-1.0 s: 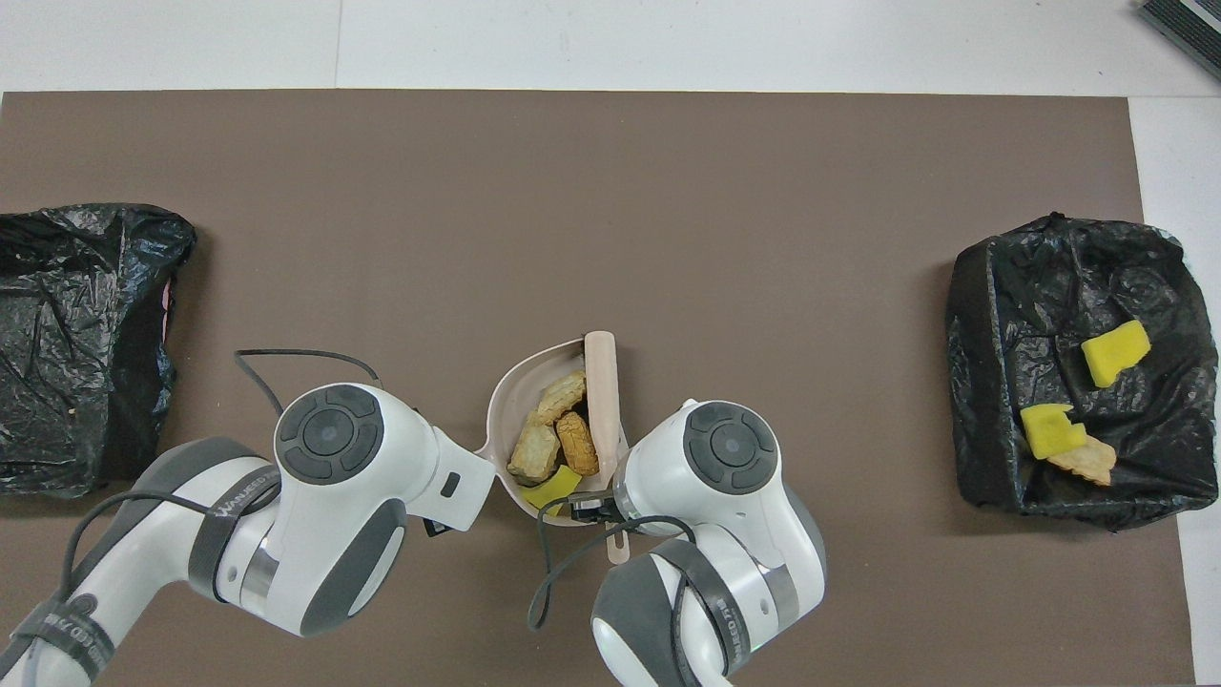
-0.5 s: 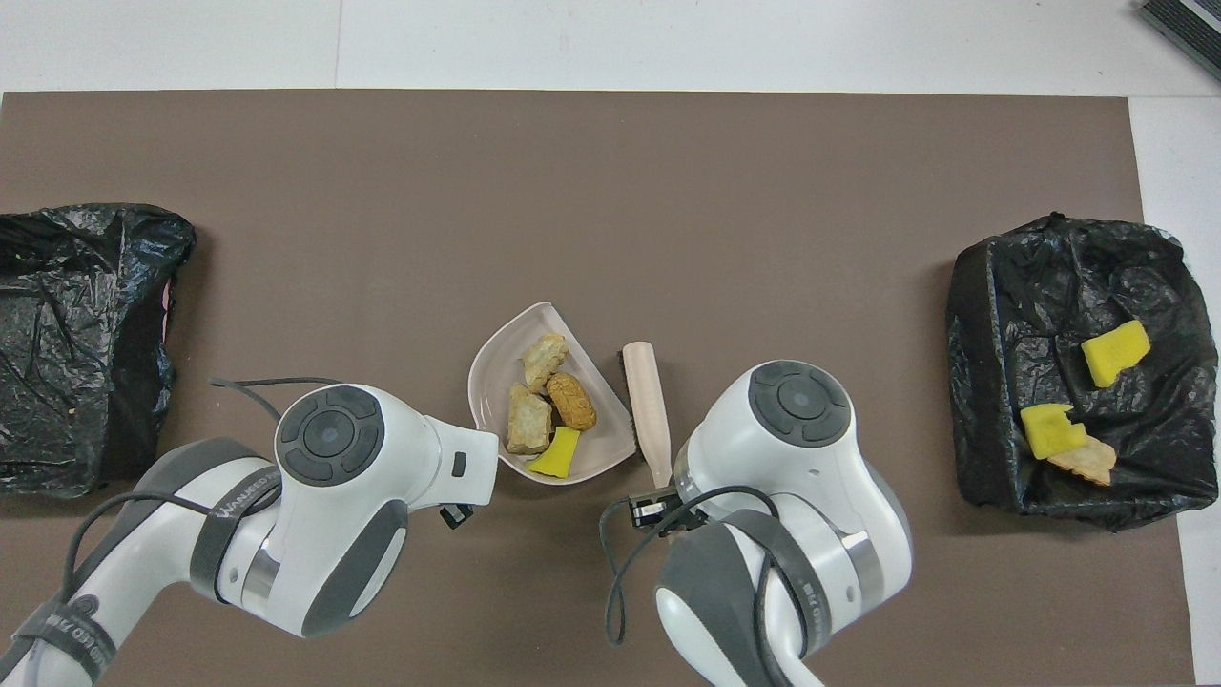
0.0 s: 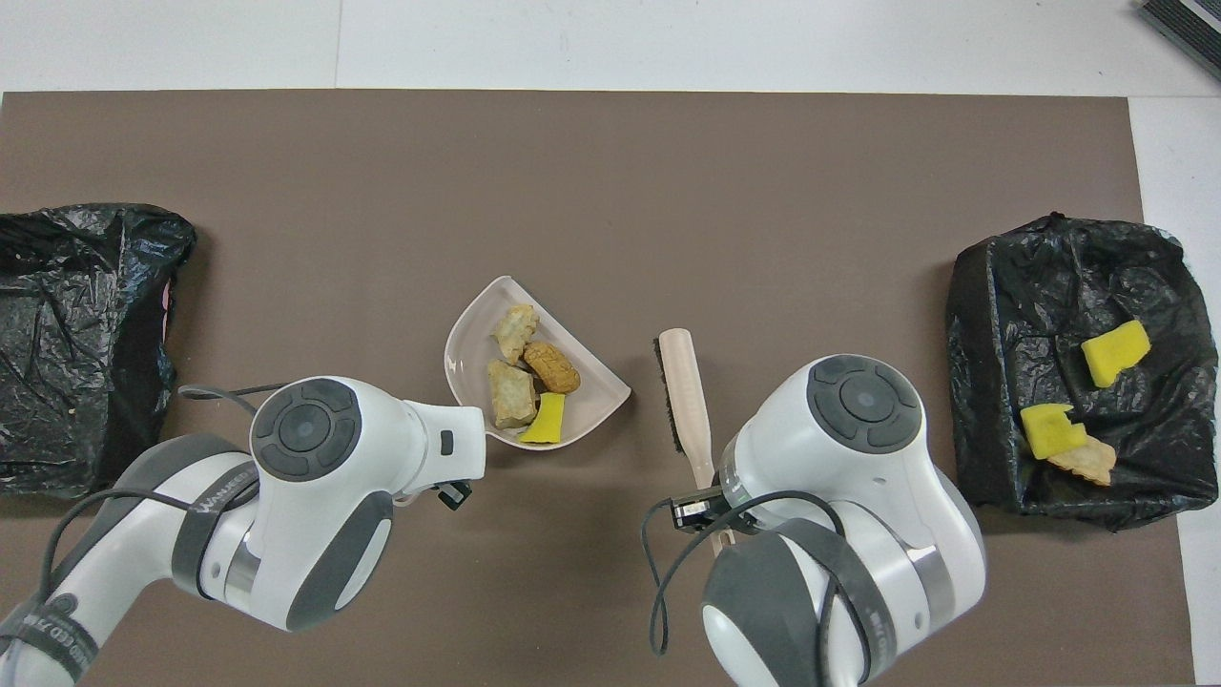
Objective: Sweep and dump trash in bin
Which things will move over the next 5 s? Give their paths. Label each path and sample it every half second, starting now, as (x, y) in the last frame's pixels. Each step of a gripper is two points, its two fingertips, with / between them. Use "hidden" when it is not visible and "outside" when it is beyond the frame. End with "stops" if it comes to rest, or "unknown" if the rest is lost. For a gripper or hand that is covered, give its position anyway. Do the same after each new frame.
beige dustpan: (523, 376) (353, 276) (128, 278) (30, 301) (21, 305) (6, 400) hidden hidden (2, 302) (13, 269) (88, 235)
beige hand brush: (698, 447) (625, 495) (572, 541) (565, 553) stops
brown nugget: (551, 366) (384, 247) (150, 226) (41, 253) (33, 258) (44, 352) (65, 349) (71, 347) (82, 347) stops
yellow-green sponge piece: (544, 420) (399, 302) (176, 275) (59, 307) (50, 311) (3, 400) hidden (4, 332) (34, 343) (55, 345) (76, 359)
pale bread chunk: (509, 393) (350, 292) (121, 282) (9, 316) (2, 321) hidden (17, 365) (21, 363) (45, 367) stops
small crusty bread piece: (515, 330) (331, 224) (88, 223) hidden hidden (17, 307) (25, 304) (39, 303) (48, 302) hidden (42, 305)
robot's left gripper: (422, 443)/(402, 430) (306, 385)/(281, 376) (95, 386)/(66, 387) outside outside outside outside outside outside outside outside
robot's right gripper: (725, 524)/(704, 528) (652, 569)/(630, 572) (589, 615)/(568, 617) (587, 624)/(554, 625) (652, 597)/(569, 597) (734, 504)/(641, 521) (897, 394)/(801, 423) (1014, 347)/(908, 372) (1071, 336)/(964, 357) (1210, 321)/(1094, 327) (1206, 333)/(1090, 331)

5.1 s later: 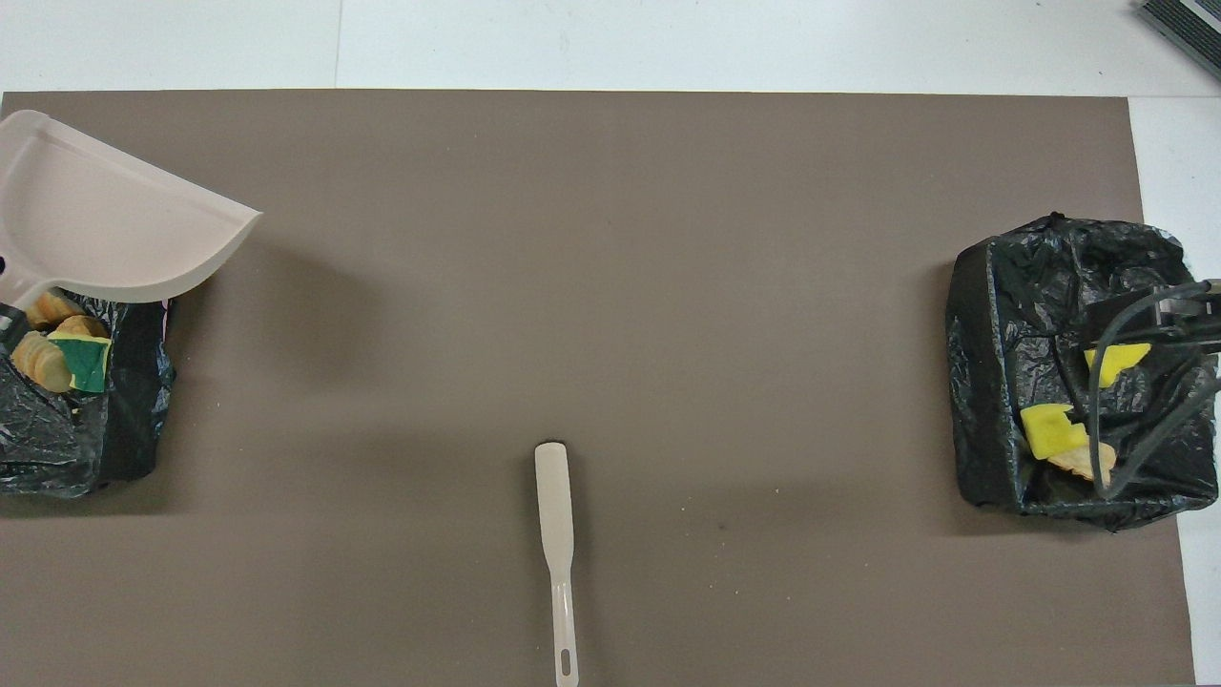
beige dustpan: (105, 229) (238, 259) (422, 241) (529, 254) (583, 278) (586, 288) stops
robot's left gripper: (6, 342)/outside (205, 354)/(171, 351) (411, 338)/(382, 337) (541, 341)/(516, 342) (593, 368)/(569, 368) (604, 370)/(560, 371) (556, 334)/(482, 346) (408, 335)/(326, 342) (254, 346)/(167, 346) (150, 372)/(46, 371) (116, 413)/(5, 412)
robot's right gripper: (1206, 337)/(1091, 334) (1194, 342)/(1085, 336) (1180, 337)/(1073, 332) stops

